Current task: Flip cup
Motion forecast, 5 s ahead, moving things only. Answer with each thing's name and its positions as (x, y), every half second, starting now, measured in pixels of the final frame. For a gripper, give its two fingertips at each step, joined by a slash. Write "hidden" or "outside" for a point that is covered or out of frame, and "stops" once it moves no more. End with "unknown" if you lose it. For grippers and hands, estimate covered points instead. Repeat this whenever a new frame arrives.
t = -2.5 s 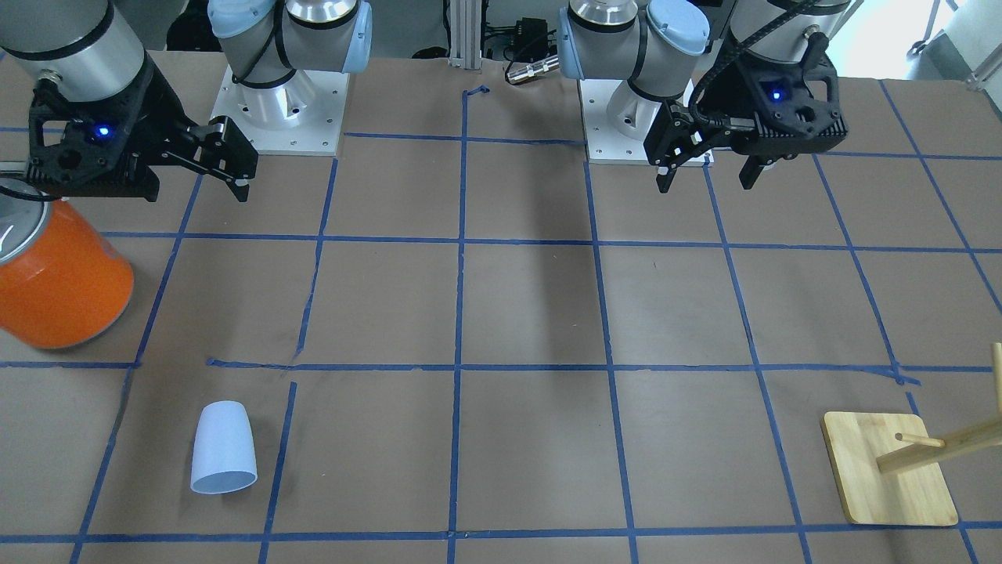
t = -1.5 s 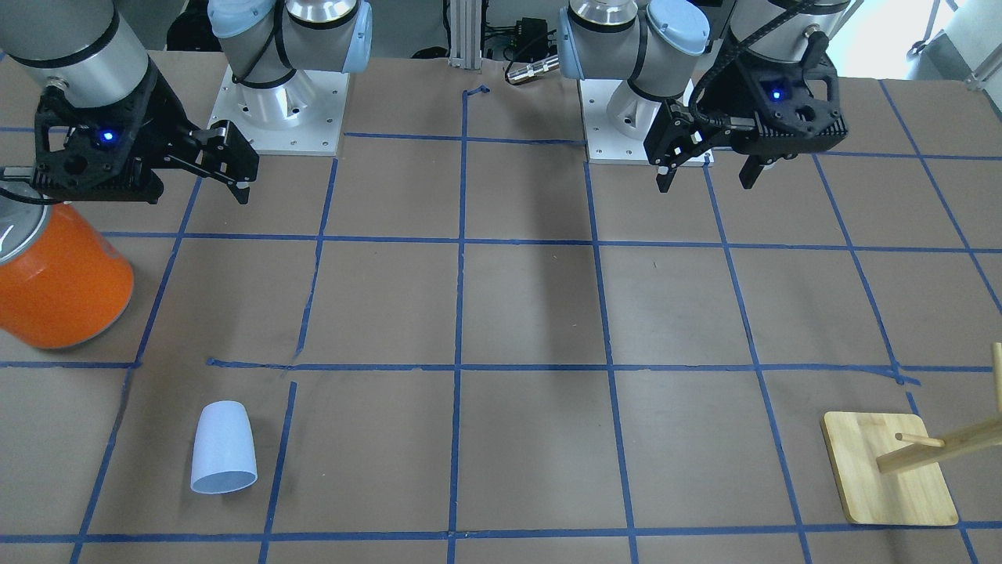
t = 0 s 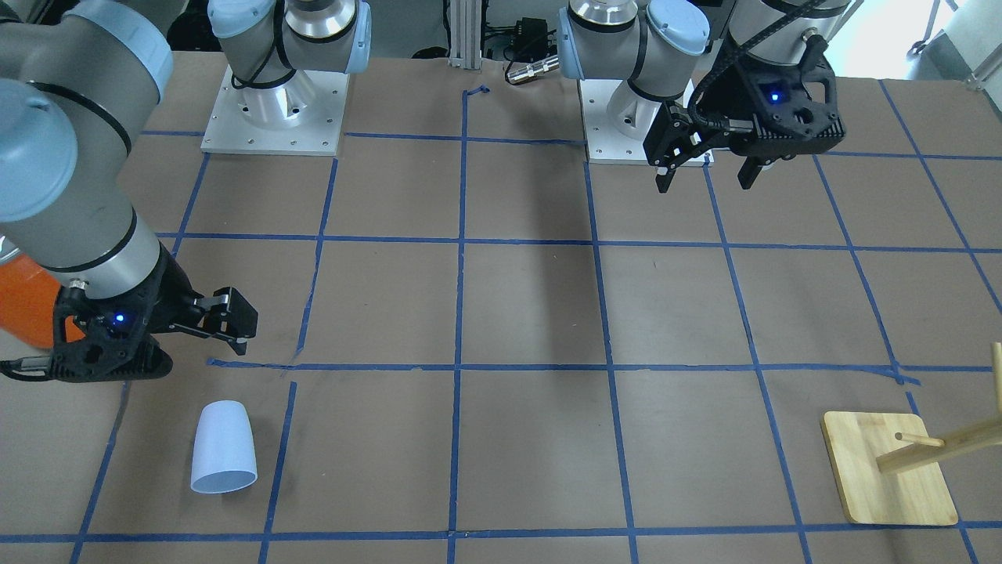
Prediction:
light blue cup: (224, 448) (224, 448) (224, 448) (224, 448) (221, 450) (217, 452) (259, 448) (349, 438) (437, 428) (466, 418) (494, 408)
robot's right gripper: (241, 349)/(160, 353) (243, 412)/(163, 425) (247, 447)/(171, 463) (243, 459)/(174, 473) (252, 464)/(187, 477) (247, 478)/(187, 491) (286, 476)/(225, 495) (421, 442)/(374, 479) (488, 409)/(481, 458) (527, 382)/(539, 426) (534, 377)/(551, 420)

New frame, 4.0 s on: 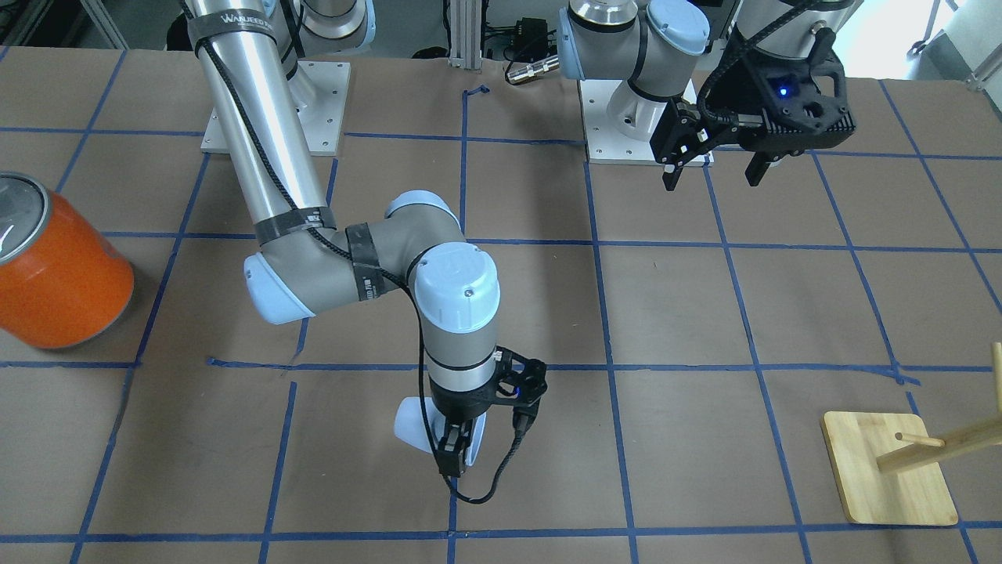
light blue cup: (437, 428) (465, 418) (494, 408) (517, 401) (526, 399) (536, 397) (540, 393) stops
robot's left gripper: (747, 181)/(671, 186) (748, 181)/(673, 186) (751, 179)/(675, 183) (759, 173)/(683, 179) (765, 179)/(688, 186) (771, 204)/(695, 216) (752, 223)/(678, 232) (710, 287)/(643, 289) (650, 338)/(596, 332) (595, 368)/(553, 356) (561, 379)/(533, 370)
robot's right gripper: (486, 410)/(479, 458) (527, 382)/(538, 427) (534, 377)/(551, 420) (533, 375)/(550, 418) (539, 372)/(553, 415) (548, 365)/(563, 416) (529, 366)/(533, 423) (419, 394)/(384, 455) (387, 407)/(317, 432) (367, 402)/(294, 409) (362, 390)/(288, 394)

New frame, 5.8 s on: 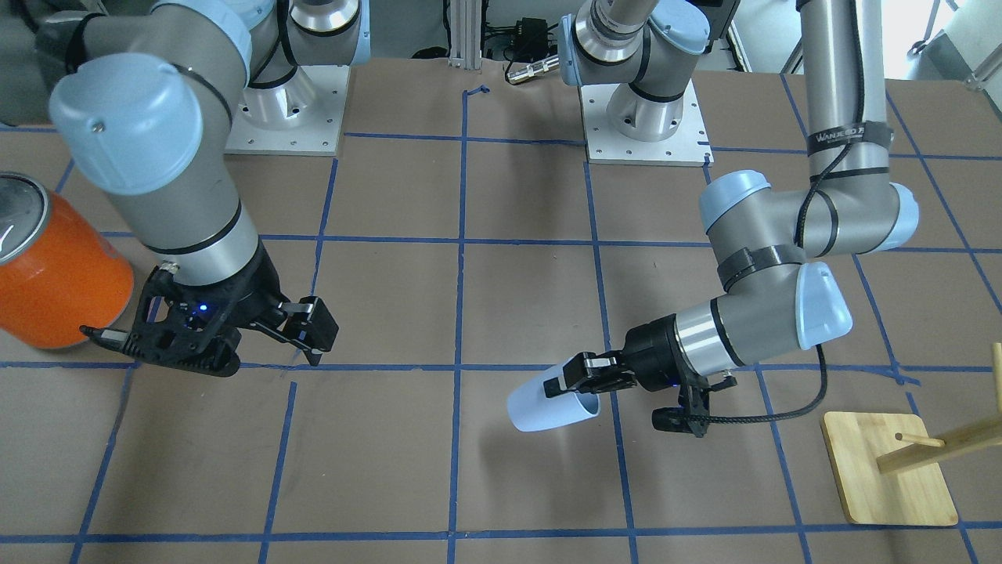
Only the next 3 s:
light blue cup: (553, 403) (637, 427) (716, 450) stops
robot's left gripper: (548, 391)/(545, 391) (660, 453)/(656, 453) (698, 438)/(695, 437) (704, 435)/(678, 431) (689, 381)/(618, 367) (703, 241)/(622, 224) (697, 189)/(620, 172)
robot's right gripper: (316, 354)/(241, 342) (280, 307)/(206, 294) (278, 213)/(200, 202) (283, 187)/(204, 181) (279, 203)/(201, 198) (270, 210)/(191, 204) (268, 208)/(190, 201)

